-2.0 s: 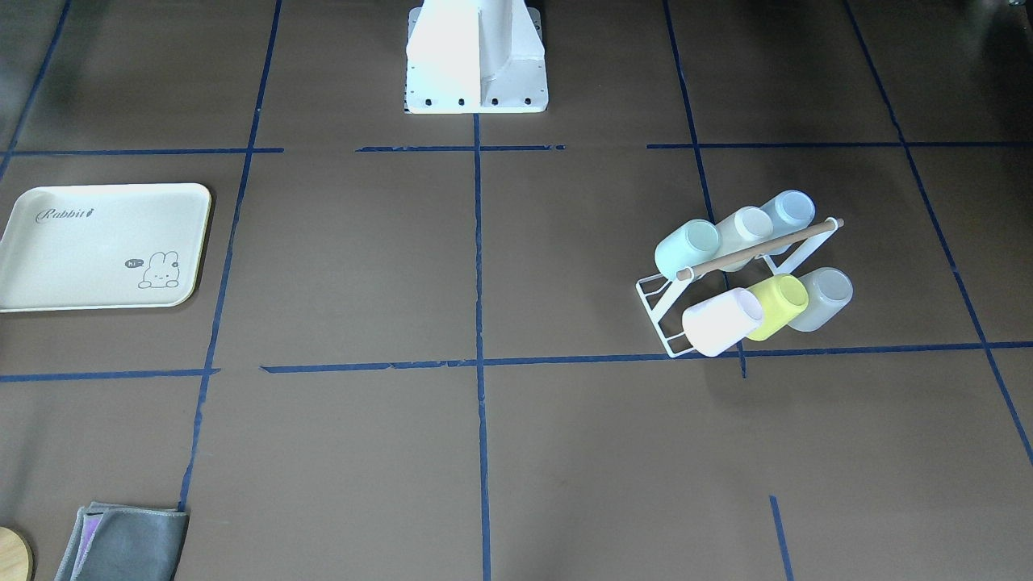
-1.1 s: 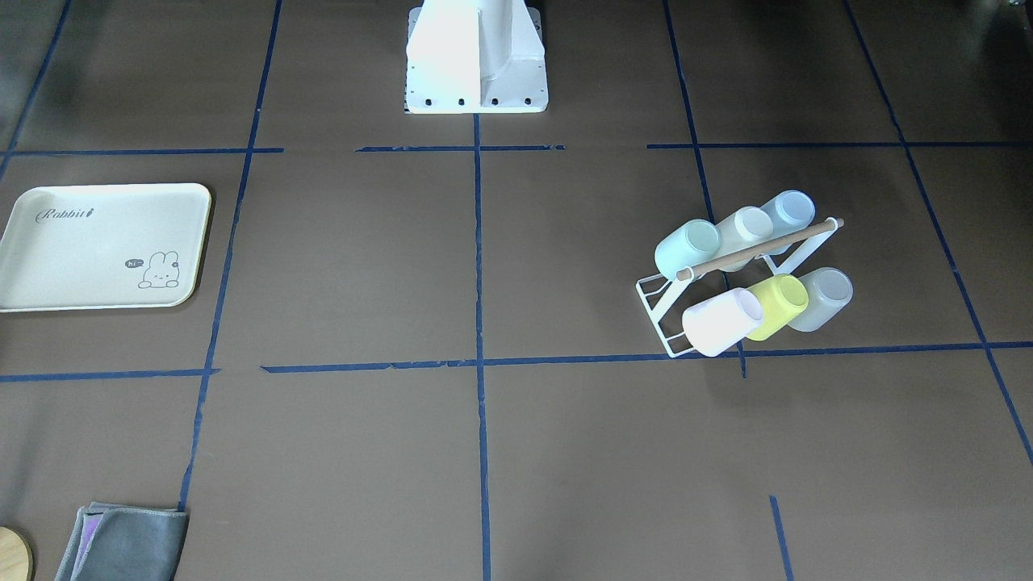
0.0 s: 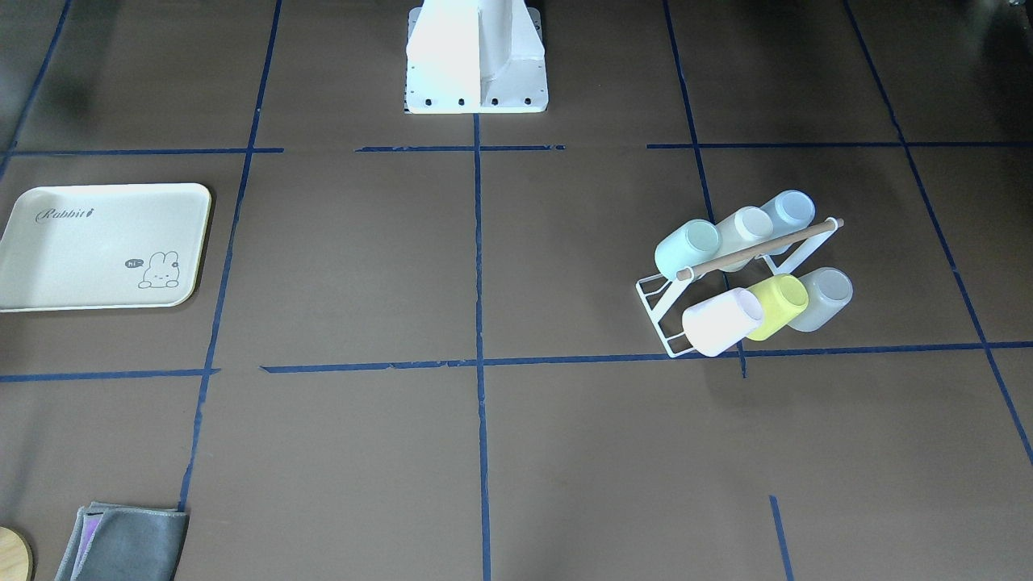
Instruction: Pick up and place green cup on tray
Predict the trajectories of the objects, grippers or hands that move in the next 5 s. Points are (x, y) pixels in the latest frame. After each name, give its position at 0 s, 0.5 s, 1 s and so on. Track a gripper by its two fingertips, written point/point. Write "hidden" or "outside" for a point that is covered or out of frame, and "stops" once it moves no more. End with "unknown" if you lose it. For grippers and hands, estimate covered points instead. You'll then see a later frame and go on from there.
white rabbit tray: (102, 247) (102, 247) (102, 247) (102, 247) (102, 250) (103, 252) (112, 251) (138, 246) (199, 244) (324, 249) (417, 249)
robot's right gripper: outside outside (15, 246)/outside (34, 242)/outside (33, 239)/outside (26, 237)/(4, 237) (20, 237)/(17, 237) (31, 229)/(28, 230) (82, 224)/(79, 225) (214, 241)/(211, 242) (344, 229)/(341, 230)

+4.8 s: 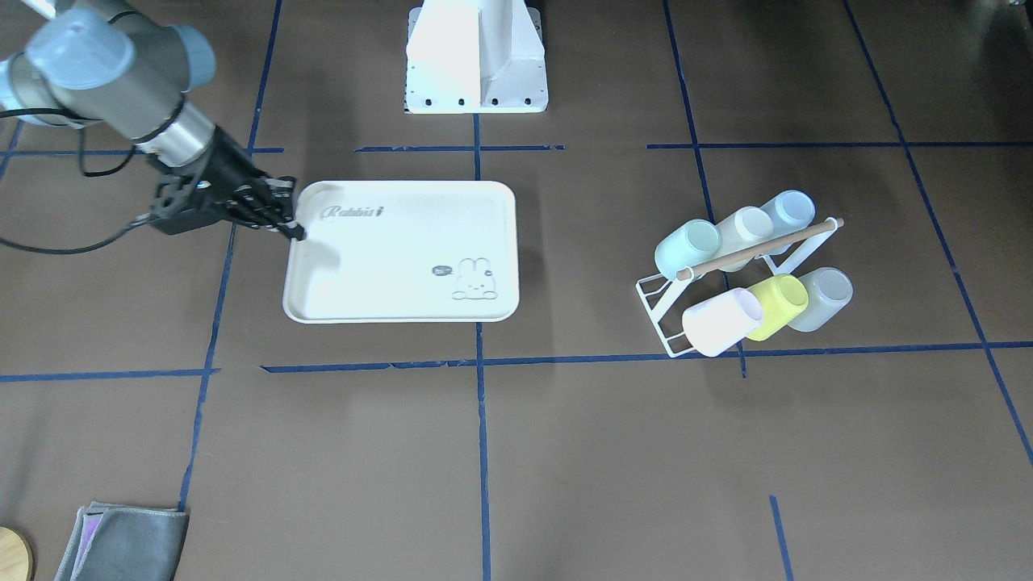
white rabbit tray: (402, 252) (441, 244) (480, 236) (491, 234) stops
robot's left gripper: outside outside outside outside outside outside (1016, 136)/(922, 111) (901, 157)/(835, 137) (783, 160)/(762, 139) (711, 169)/(724, 147) (681, 191)/(717, 164)
robot's right gripper: (302, 236)/(299, 237) (385, 218)/(383, 219) (398, 215)/(395, 215) (410, 212)/(376, 219) (365, 217)/(309, 218) (302, 233)/(242, 235) (215, 246)/(151, 252) (148, 251)/(80, 260) (137, 255)/(68, 263) stops

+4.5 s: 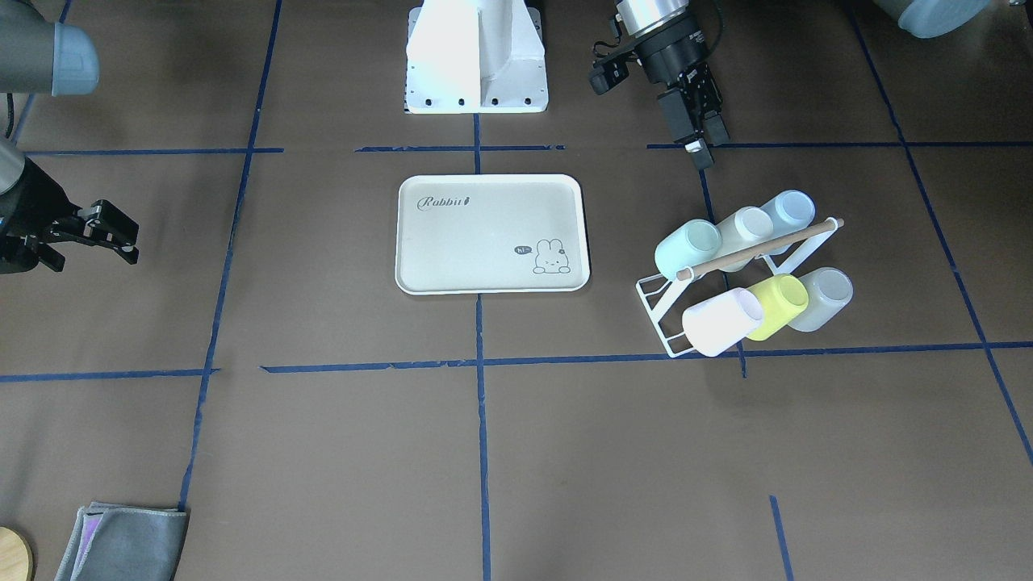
robot's left gripper: (709, 170)/(723, 147) (679, 192)/(716, 166) (654, 221)/(698, 193) (654, 239)/(699, 209) (669, 256)/(711, 224) (677, 266)/(718, 233) (678, 268)/(719, 236) (678, 272)/(717, 241) (680, 273)/(717, 243) (684, 273)/(713, 250) (692, 274)/(720, 251)

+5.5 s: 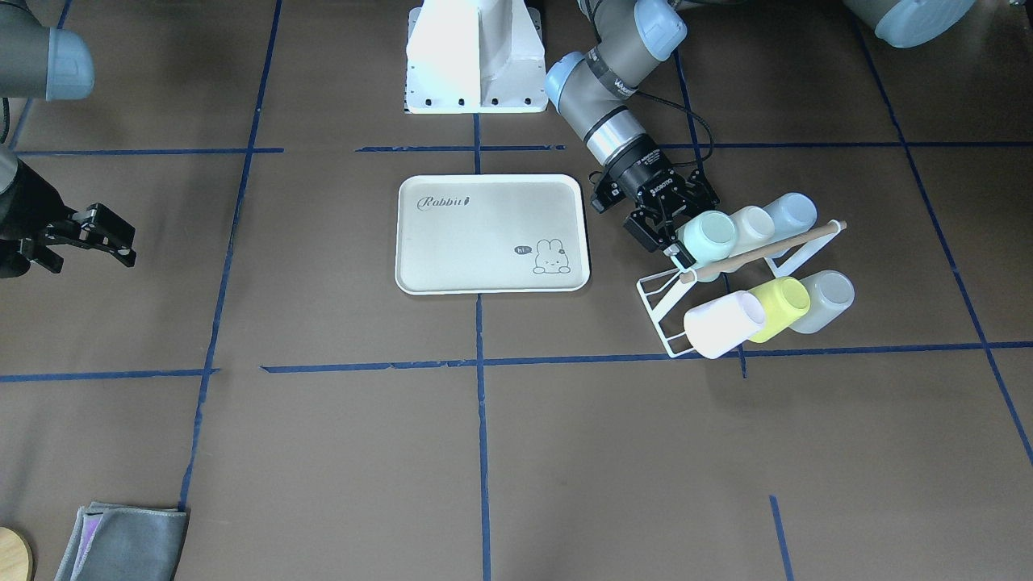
mint green cup: (704, 239) (718, 226) (738, 192) (758, 154) (704, 142) (640, 133) (596, 160) (554, 191) (512, 221) (505, 223) (503, 222)
robot's left gripper: (695, 267)/(724, 245) (710, 251)/(738, 229) (720, 228)/(749, 207) (748, 181)/(771, 166) (724, 155)/(711, 150) (657, 149)/(621, 143) (570, 168)/(528, 153) (506, 196)/(467, 171) (506, 246)/(472, 218) (518, 254)/(486, 229) (515, 245)/(482, 222)

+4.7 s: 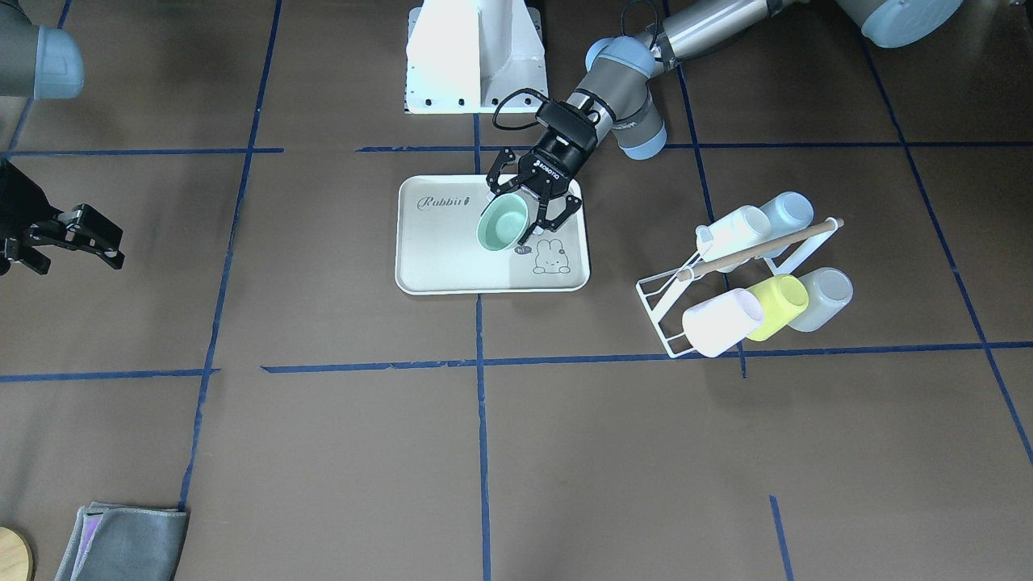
mint green cup: (505, 221) (502, 222) (499, 223) (498, 232) (497, 244) stops
robot's left gripper: (517, 247)/(485, 224) (512, 245)/(479, 222) (511, 247)/(478, 225) (515, 250)/(477, 224) (511, 247)/(467, 216) (485, 230)/(437, 195) (476, 210)/(423, 172) (545, 256)/(483, 216) (739, 311)/(666, 272) (992, 299)/(924, 270) outside
robot's right gripper: (120, 263)/(51, 268) (119, 263)/(51, 268) (119, 263)/(51, 268) (119, 263)/(50, 268) (118, 263)/(50, 268) (118, 263)/(50, 268) (116, 262)/(48, 267) (105, 258)/(37, 264) (104, 261)/(35, 267) (105, 262)/(36, 269) (72, 267)/(1, 274)

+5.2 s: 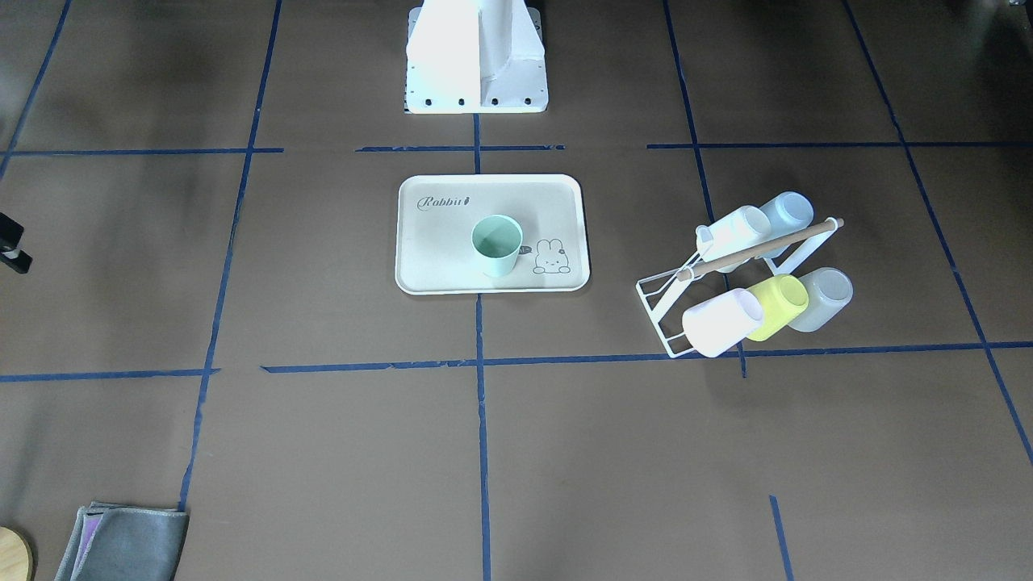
robot's right gripper: (27, 267)/outside outside outside outside outside stops

